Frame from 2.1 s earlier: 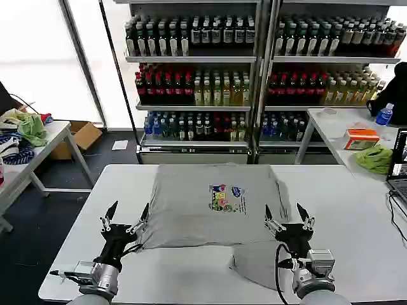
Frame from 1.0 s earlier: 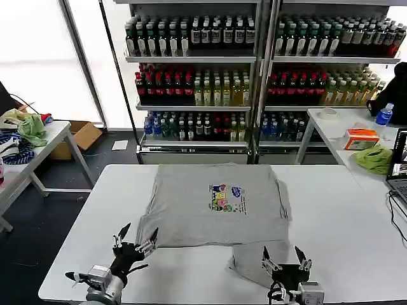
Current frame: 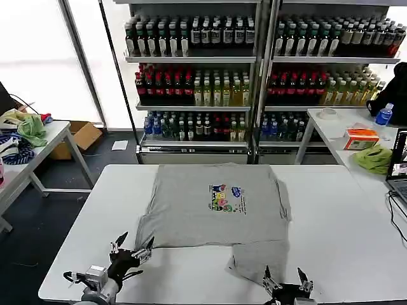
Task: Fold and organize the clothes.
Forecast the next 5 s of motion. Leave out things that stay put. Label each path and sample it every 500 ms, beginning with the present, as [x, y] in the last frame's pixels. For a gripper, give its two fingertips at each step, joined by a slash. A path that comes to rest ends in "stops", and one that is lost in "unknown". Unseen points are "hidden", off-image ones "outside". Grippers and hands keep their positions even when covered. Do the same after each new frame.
grey printed T-shirt: [218, 211] [218, 211] [218, 211] [218, 211] [218, 211] [218, 211] [218, 208] [218, 200] [217, 193] stops
robot's left gripper: [132, 233]/[154, 237] [131, 233]/[153, 237] [132, 236]/[153, 241] [141, 244]/[148, 245] [146, 248]/[146, 248] [146, 244]/[146, 244] [149, 226]/[149, 226] [150, 211]/[150, 211] [151, 199]/[151, 199] [152, 196]/[152, 196] [141, 199]/[160, 199]
robot's right gripper: [267, 267]/[293, 267] [264, 272]/[290, 273] [263, 274]/[288, 274] [274, 276]/[275, 276] [273, 278]/[273, 278] [273, 271]/[273, 271] [275, 240]/[275, 240] [274, 209]/[274, 209] [268, 188]/[268, 188] [264, 178]/[264, 178] [251, 182]/[272, 181]

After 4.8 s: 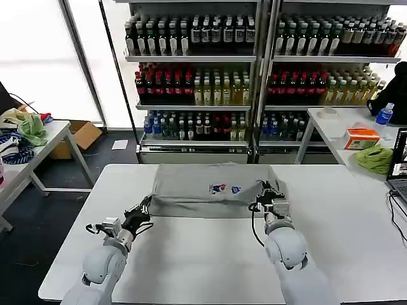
grey printed T-shirt: [217, 191] [217, 191] [217, 191] [217, 191] [217, 191] [217, 191] [217, 192] [217, 192] [216, 193] [216, 200] [218, 215]
robot's left gripper: [143, 197]/[161, 198] [139, 200]/[158, 201] [136, 202]/[155, 204] [134, 204]/[154, 206] [138, 205]/[157, 209] [140, 206]/[157, 209] [145, 209]/[157, 211] [153, 216]/[153, 216] [150, 216]/[150, 216] [146, 220]/[146, 220] [144, 238]/[144, 238]
robot's right gripper: [252, 183]/[273, 181] [254, 181]/[274, 182] [268, 193]/[290, 194] [274, 204]/[296, 206] [275, 210]/[297, 211] [274, 212]/[296, 213] [275, 213]/[295, 215] [282, 220]/[282, 220] [282, 218]/[282, 218] [288, 220]/[288, 220] [294, 248]/[294, 248]

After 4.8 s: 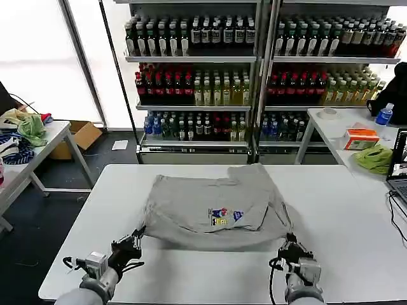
grey printed T-shirt: [218, 209] [218, 224] [219, 232] [218, 236] stops
robot's left gripper: [145, 229]/[146, 229] [142, 250]/[142, 250] [137, 261]/[138, 261] [132, 262]/[157, 267] [127, 236]/[152, 242] [138, 202]/[159, 210] [144, 183]/[163, 189] [158, 179]/[175, 184] [162, 181]/[179, 186] [158, 185]/[175, 190] [155, 189]/[172, 194]
robot's right gripper: [290, 237]/[290, 237] [299, 260]/[299, 260] [302, 270]/[302, 270] [290, 265]/[318, 267] [301, 232]/[329, 235] [287, 193]/[312, 192] [272, 168]/[294, 163] [261, 172]/[280, 166] [258, 175]/[276, 171] [257, 177]/[275, 173] [257, 181]/[274, 178]

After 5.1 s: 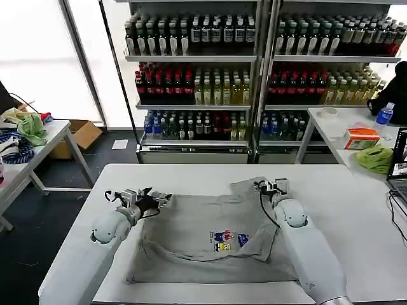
grey printed T-shirt: [218, 237] [218, 237] [218, 237] [219, 237] [219, 234] [219, 233] [218, 237] [218, 245] [218, 251] stops
robot's left gripper: [155, 189]/[171, 194] [161, 194]/[161, 194] [162, 198]/[162, 198] [162, 196]/[162, 196] [164, 189]/[164, 189] [159, 190]/[159, 190] [153, 199]/[153, 199] [149, 215]/[149, 215] [149, 224]/[149, 224] [151, 228]/[151, 228] [143, 225]/[162, 233]
robot's right gripper: [256, 182]/[274, 179] [259, 184]/[267, 183] [266, 188]/[266, 188] [267, 183]/[267, 183] [269, 169]/[269, 169] [273, 167]/[273, 167] [275, 179]/[275, 179] [278, 206]/[278, 206] [279, 229]/[279, 229] [280, 239]/[280, 239] [282, 242]/[283, 242]

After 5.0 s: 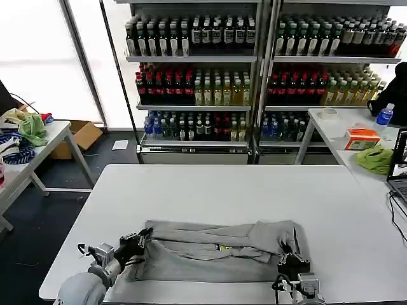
grey printed T-shirt: [218, 252] [218, 252] [218, 252] [218, 252] [218, 252] [216, 252] [213, 253] [159, 246] [119, 240] [125, 240] [141, 241]
robot's left gripper: [143, 225]/[162, 233] [141, 219]/[160, 226] [134, 222]/[154, 226] [134, 231]/[155, 232] [148, 236]/[148, 236] [149, 237]/[149, 237] [144, 237]/[144, 237] [92, 223]/[92, 223] [41, 206]/[41, 206] [86, 205]/[86, 205] [131, 210]/[131, 210]
robot's right gripper: [282, 242]/[283, 242] [274, 246]/[298, 242] [281, 222]/[306, 220] [279, 216]/[305, 213] [279, 215]/[305, 212] [281, 211]/[307, 209] [282, 207]/[309, 204] [282, 203]/[308, 201] [284, 205]/[310, 203] [288, 206]/[314, 205] [291, 211]/[318, 211]

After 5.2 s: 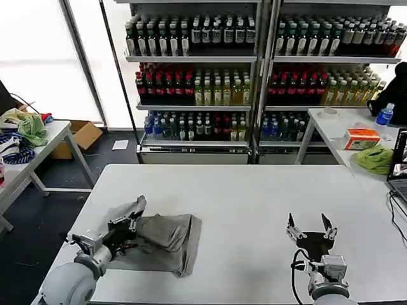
grey printed T-shirt: [145, 241] [149, 241] [151, 242] [153, 243] stops
robot's left gripper: [144, 212]/[144, 212] [163, 217]/[163, 217] [175, 223]/[175, 223] [182, 227]/[182, 227] [177, 221]/[191, 228] [182, 216]/[202, 221] [134, 204]/[155, 205] [114, 218]/[135, 218] [114, 226]/[135, 226] [114, 234]/[133, 233] [129, 236]/[129, 236]
robot's right gripper: [291, 213]/[318, 213] [289, 218]/[316, 218] [289, 221]/[316, 221] [288, 222]/[314, 222] [287, 222]/[313, 222] [283, 220]/[309, 219] [275, 214]/[300, 213] [276, 213]/[301, 211] [278, 215]/[303, 213] [280, 215]/[306, 214] [281, 215]/[306, 214]

